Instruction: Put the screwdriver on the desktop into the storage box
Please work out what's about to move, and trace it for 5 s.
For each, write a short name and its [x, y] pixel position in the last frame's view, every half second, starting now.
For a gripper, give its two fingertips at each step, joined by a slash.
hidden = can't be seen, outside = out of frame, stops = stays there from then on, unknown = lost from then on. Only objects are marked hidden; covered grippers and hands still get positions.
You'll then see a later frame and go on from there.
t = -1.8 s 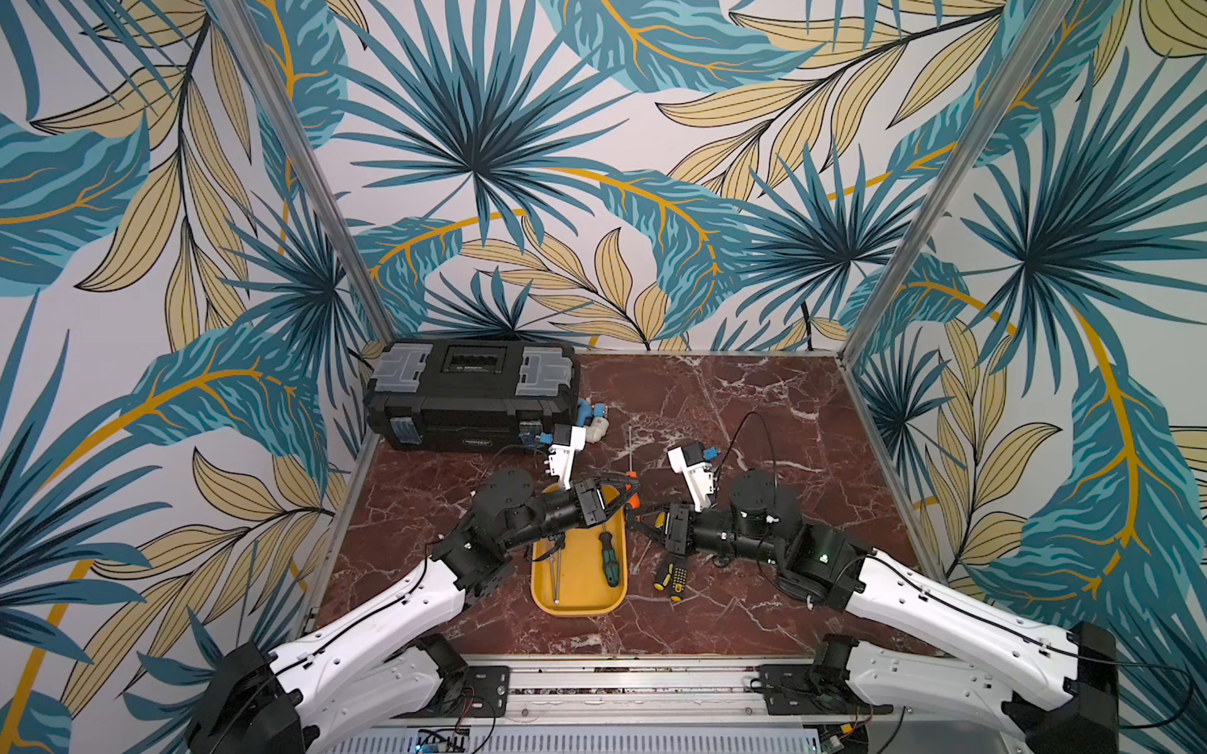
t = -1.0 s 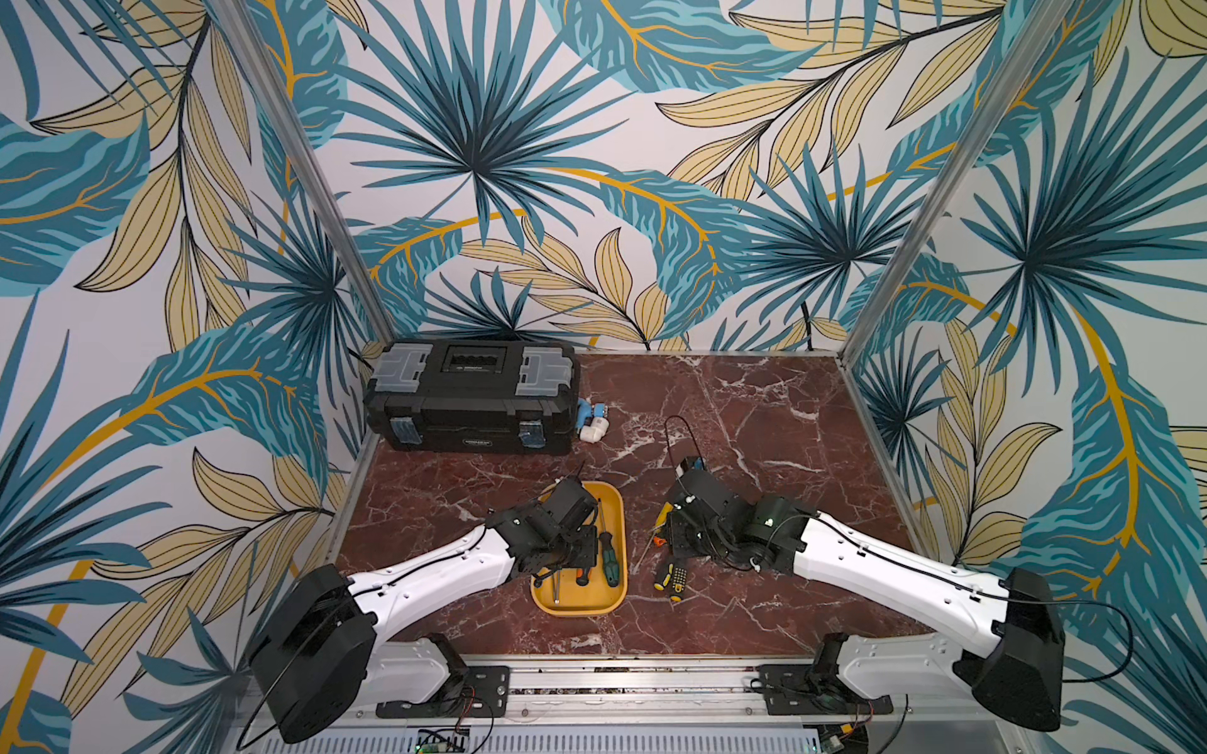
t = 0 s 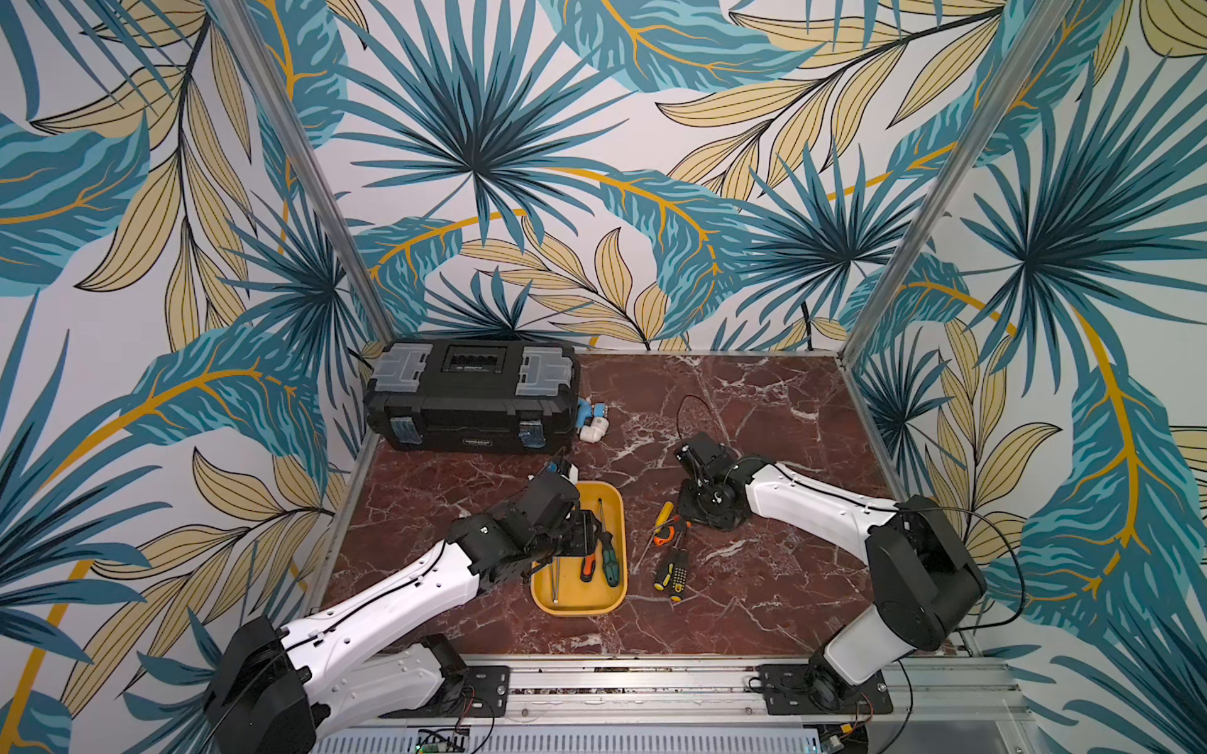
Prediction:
thick orange and black screwdriver: [668, 530] [671, 530] [677, 530] [677, 526] [677, 524] [682, 523] [732, 549] [820, 596] hidden [915, 520] [912, 513]
blue and red screwdriver: hidden hidden hidden hidden [686, 507] [685, 505] [685, 505] [688, 505] [681, 500] [658, 484] [650, 483]
left gripper: [603, 524]/[596, 541] [603, 524]/[596, 541] [603, 524]/[596, 541] [604, 523]/[596, 540] [605, 518]/[598, 534] [605, 515]/[598, 532] [605, 514]/[598, 532] [614, 510]/[605, 528] [637, 502]/[629, 516] [659, 491]/[653, 504] [658, 491]/[654, 501]
right gripper: [679, 509]/[692, 522] [673, 507]/[686, 522] [677, 503]/[691, 516] [680, 497]/[694, 510] [683, 486]/[699, 496] [678, 478]/[695, 489] [676, 472]/[692, 480] [679, 468]/[690, 475] [673, 461]/[679, 471] [654, 448]/[658, 457] [646, 447]/[651, 459]

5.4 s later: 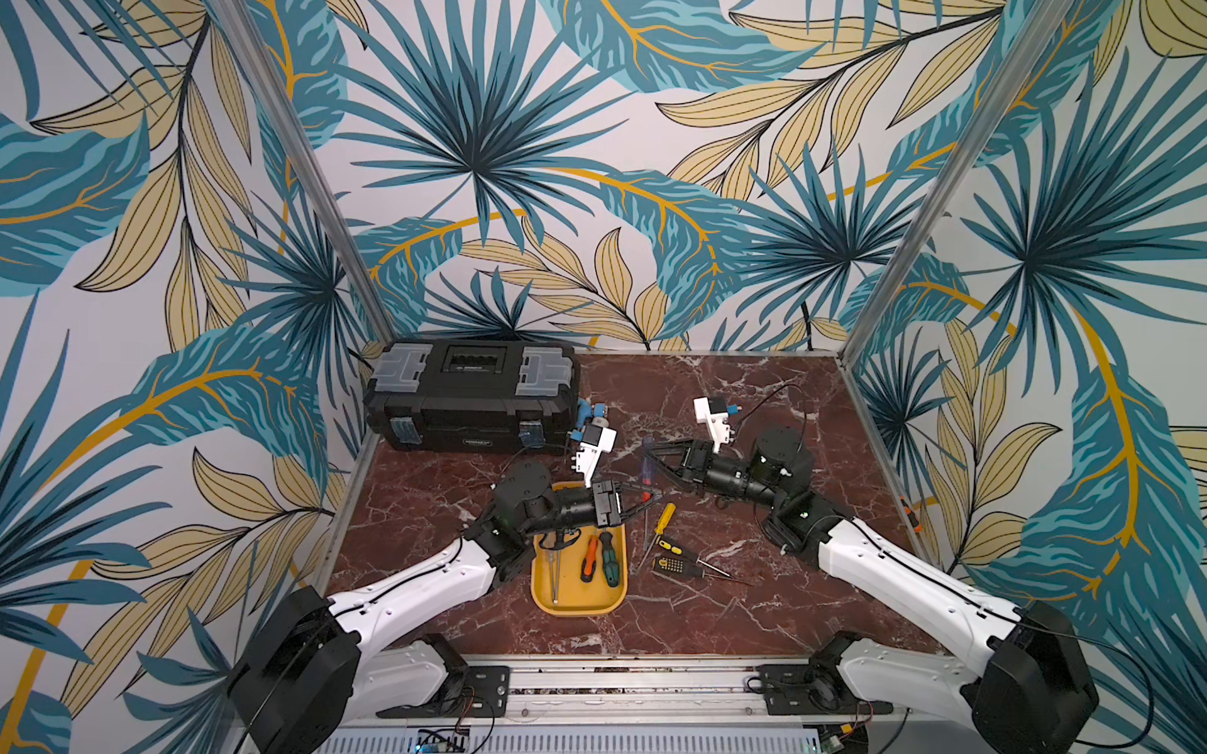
blue and red screwdriver: [647, 483] [612, 484] [606, 481] [602, 478] [604, 473] [602, 472] [590, 494] [568, 550] [564, 558] stops
left gripper: [654, 492]/[653, 498] [628, 494]/[624, 499] [620, 492]/[616, 498] [619, 489]/[615, 495] [620, 480]/[618, 485] [618, 477]/[615, 483] [600, 496]/[596, 503] [573, 547]/[566, 550] [581, 541]/[564, 549] [596, 507]/[586, 532] [600, 502]/[588, 528]
right gripper: [643, 447]/[649, 462] [654, 491]/[659, 506] [617, 520]/[627, 537] [611, 521]/[621, 538] [610, 519]/[616, 533] [613, 515]/[619, 530] [634, 515]/[642, 533] [664, 533]/[675, 552] [670, 533]/[681, 550] [660, 518]/[675, 532] [653, 511]/[666, 519]

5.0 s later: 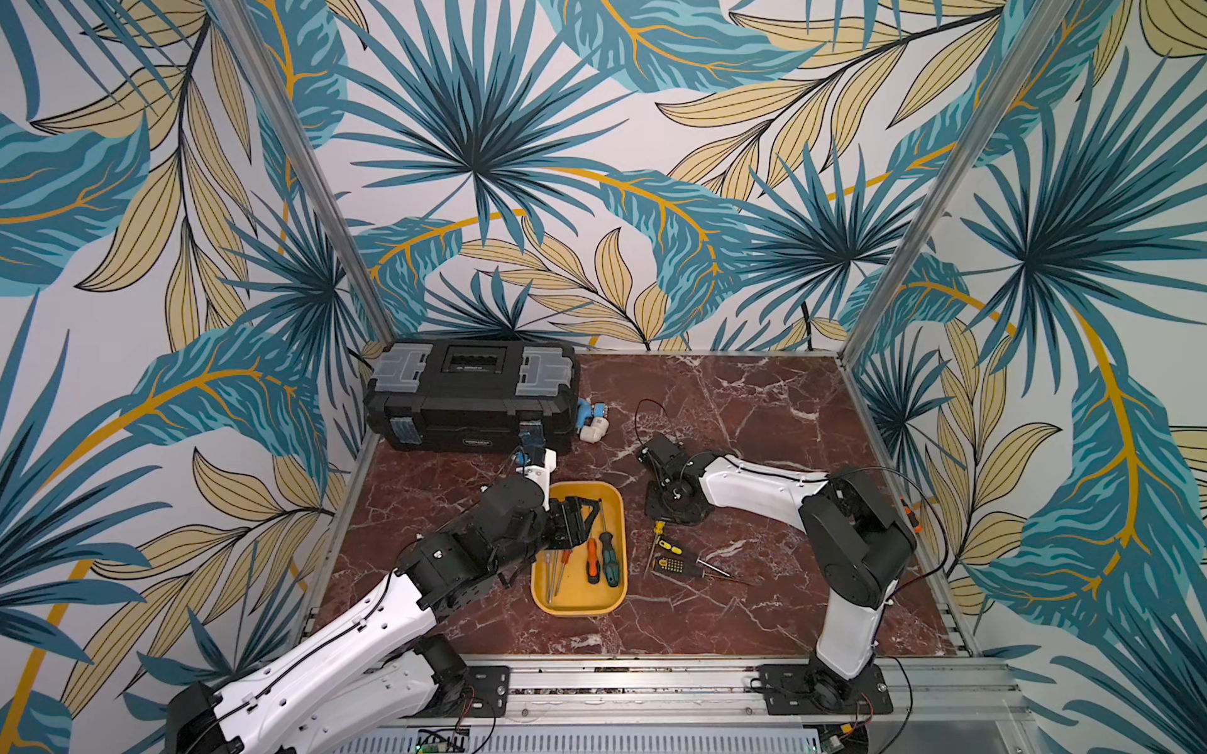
yellow screwdriver: [654, 537] [658, 509] [670, 494] [670, 494] [668, 498] [653, 502] [614, 487] [608, 481] [606, 478] stops
left gripper: [600, 501]/[588, 528] [602, 500]/[590, 526] [637, 492]/[639, 505] [663, 512]/[660, 526] [668, 518]/[665, 526] [654, 510]/[652, 516] [621, 491]/[618, 499] [615, 486]/[613, 494] [616, 482]/[614, 489] stops
right gripper: [653, 511]/[666, 518] [656, 481]/[666, 488] [668, 452]/[671, 462] [669, 452]/[671, 462] [666, 457]/[670, 467] [662, 474]/[667, 487] [657, 503]/[663, 516] [623, 519]/[633, 535] [606, 524]/[616, 541] [607, 514]/[615, 529] [615, 510]/[621, 524]

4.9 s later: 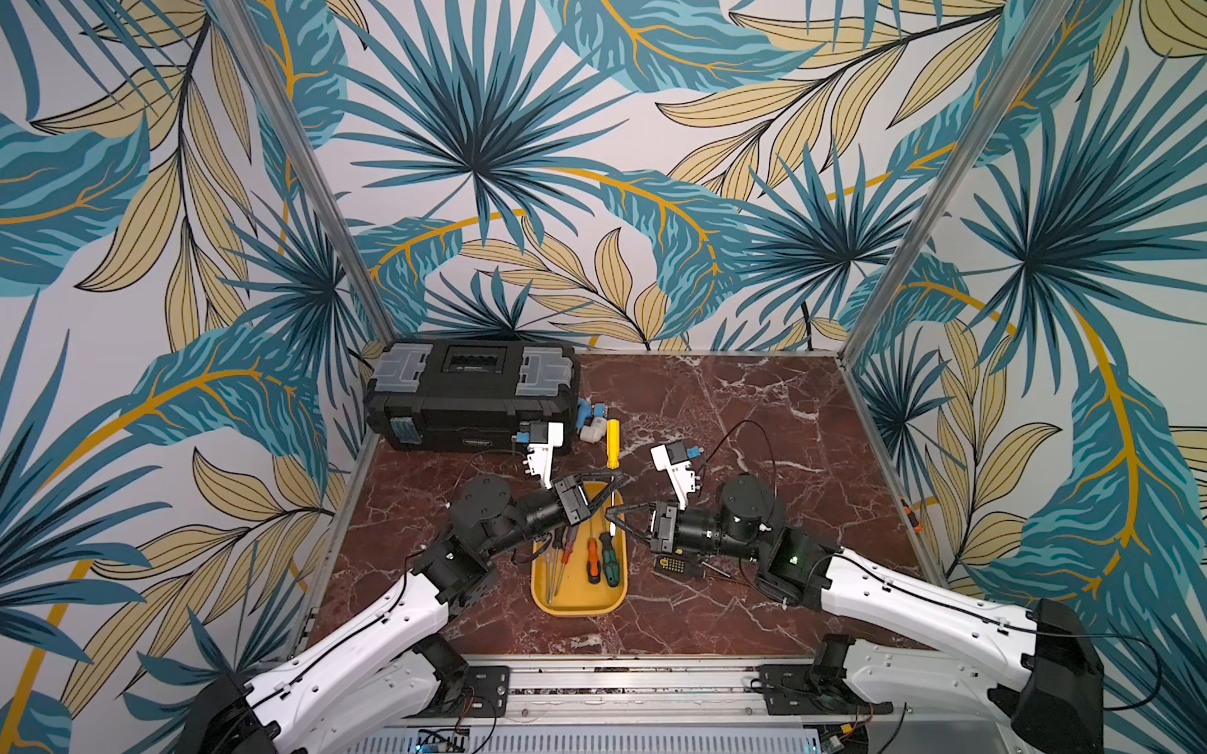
yellow screwdriver: [613, 467] [590, 498] [579, 534] stops
black screwdriver with yellow stripes: [688, 556] [688, 556] [688, 556] [688, 556] [688, 556] [688, 556] [688, 556] [696, 556] [699, 550] [695, 517] [667, 495]
left gripper: [624, 475]/[622, 481] [597, 506]/[590, 510] [584, 538]/[575, 542] [584, 544]/[574, 549] [594, 535]/[576, 548] [591, 509]/[580, 533] [594, 502]/[584, 528] [599, 500]/[586, 526] [601, 498]/[588, 525] [603, 498]/[590, 524] [620, 485]/[615, 505]
right gripper: [609, 509]/[615, 522] [653, 520]/[662, 538] [690, 545]/[699, 564] [713, 549]/[723, 568] [711, 555]/[723, 572] [689, 561]/[702, 578] [672, 550]/[687, 564] [681, 542]/[693, 552] [686, 539]/[698, 546] [685, 513]/[696, 519] [661, 487]/[666, 495]

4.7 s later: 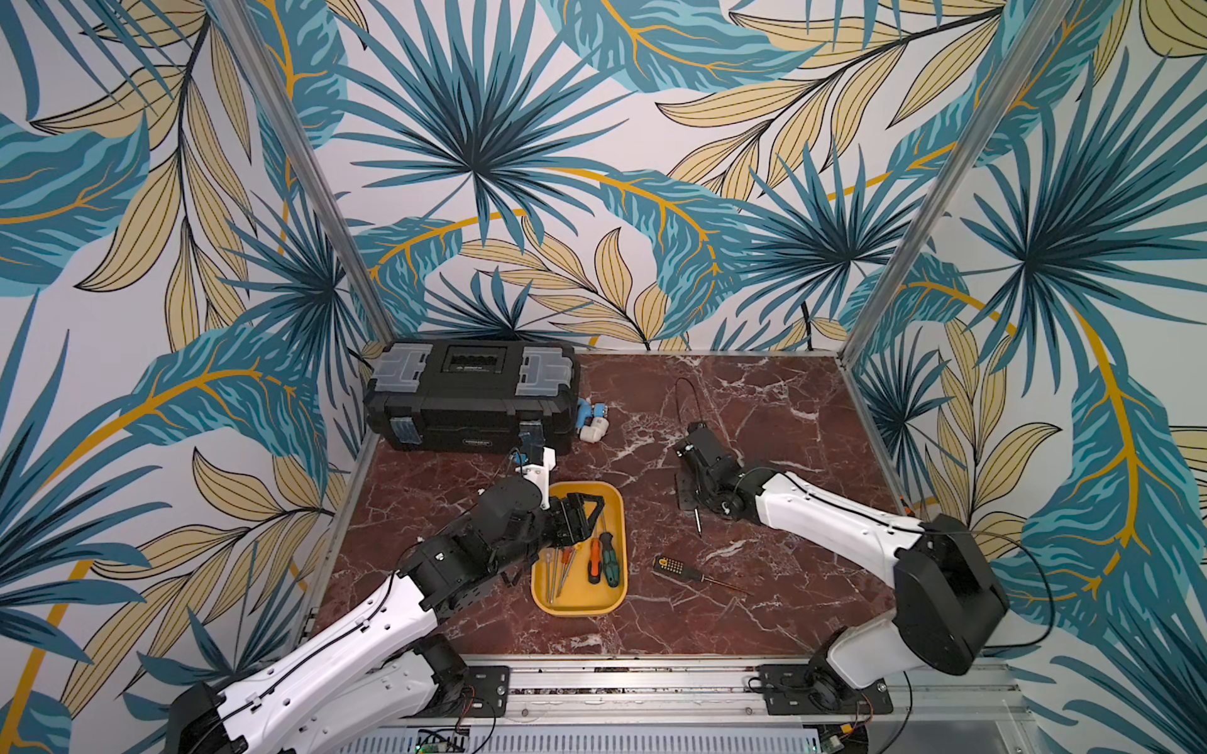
black screwdriver with yellow stripes: [692, 496] [654, 494] [643, 501] [631, 509] [616, 507] [610, 502] [611, 494] [616, 480] [597, 497] [579, 536] [582, 547]
left gripper: [603, 498]/[590, 524] [628, 479]/[628, 496] [647, 475]/[645, 490] [635, 473]/[634, 482] [620, 474]/[618, 483] [613, 473]/[611, 482] [616, 470]/[614, 479] [628, 472]/[626, 480] [607, 492]/[602, 499] [584, 537]/[574, 541] [581, 532]/[573, 545]
right gripper: [683, 496]/[694, 501] [651, 483]/[653, 492] [637, 488]/[641, 500] [633, 500]/[637, 513] [625, 530]/[634, 546] [619, 546]/[630, 561] [617, 538]/[628, 553] [622, 516]/[628, 532] [639, 516]/[646, 534] [679, 528]/[688, 549] [685, 545]/[696, 564]

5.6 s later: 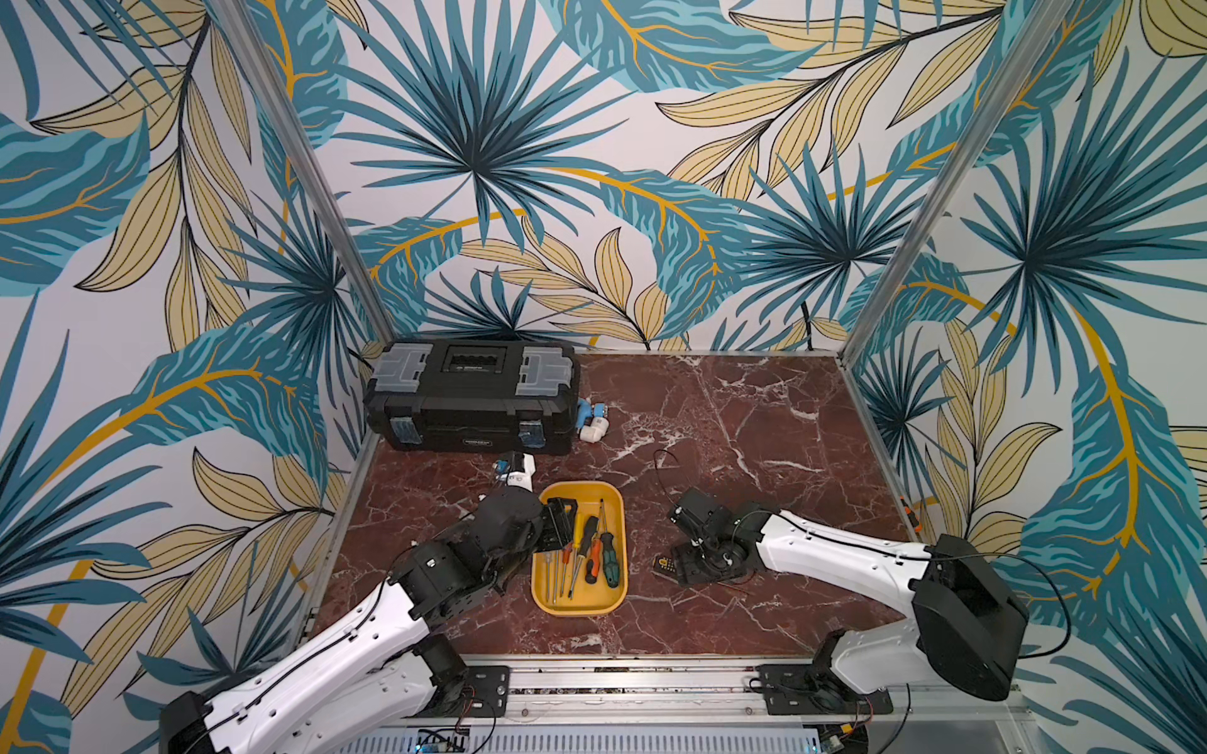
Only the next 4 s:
black screwdriver with yellow dots: [692, 575] [694, 575] [693, 553] [686, 525] [657, 497] [649, 495] [653, 543] [682, 615] [709, 650]
left gripper: [573, 503]/[568, 533] [566, 489]/[564, 518] [580, 485]/[575, 510] [599, 482]/[593, 503] [642, 489]/[638, 499] [643, 482]/[639, 492] [609, 504]/[603, 512] [586, 522]/[576, 533] [592, 515]/[584, 531]
right gripper: [675, 564]/[688, 579] [679, 572]/[690, 582] [683, 557]/[693, 565] [680, 535]/[690, 543] [649, 506]/[651, 515] [637, 501]/[639, 511] [662, 510]/[670, 531] [695, 547]/[707, 572] [707, 603]/[721, 619]

